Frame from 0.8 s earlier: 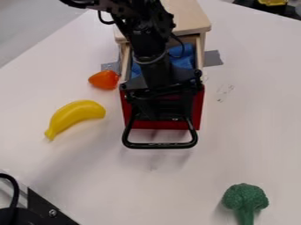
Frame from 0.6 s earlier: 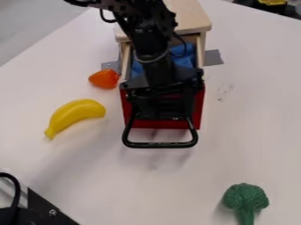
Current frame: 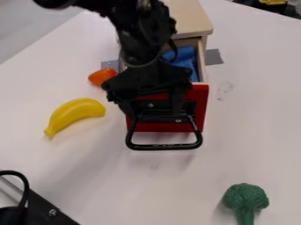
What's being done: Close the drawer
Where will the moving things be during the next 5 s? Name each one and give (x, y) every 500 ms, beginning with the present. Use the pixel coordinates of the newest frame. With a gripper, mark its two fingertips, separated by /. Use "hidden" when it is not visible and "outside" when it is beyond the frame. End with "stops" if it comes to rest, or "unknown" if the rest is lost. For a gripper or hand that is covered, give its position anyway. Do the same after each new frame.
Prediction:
red wooden drawer with black handle: (166, 92) (166, 92) (166, 92) (166, 92) (169, 93) (174, 95) (178, 97) (180, 99) (182, 101) (182, 101) (179, 94)
black robot gripper: (132, 118)/(176, 113) (135, 118)/(182, 112) (137, 122)/(184, 117) (139, 125)/(186, 121) (155, 132)/(192, 129) (175, 140)/(200, 137) (194, 147)/(207, 146) (200, 149)/(209, 148) (198, 147)/(207, 146) (196, 143)/(204, 143) (191, 135)/(199, 134)

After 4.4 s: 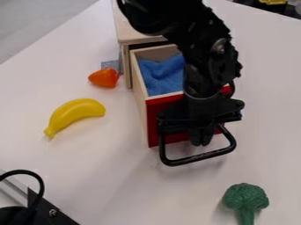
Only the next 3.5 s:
red wooden drawer with black handle: (183, 103) (179, 96) (176, 88) (172, 81) (168, 72) (165, 63) (164, 60) (163, 57)
black robot gripper: (197, 145)/(205, 145) (192, 137)/(200, 136) (187, 128)/(196, 128) (182, 120)/(191, 119) (177, 105)/(185, 105) (171, 92)/(179, 91) (165, 91)/(173, 89) (159, 89)/(166, 87)

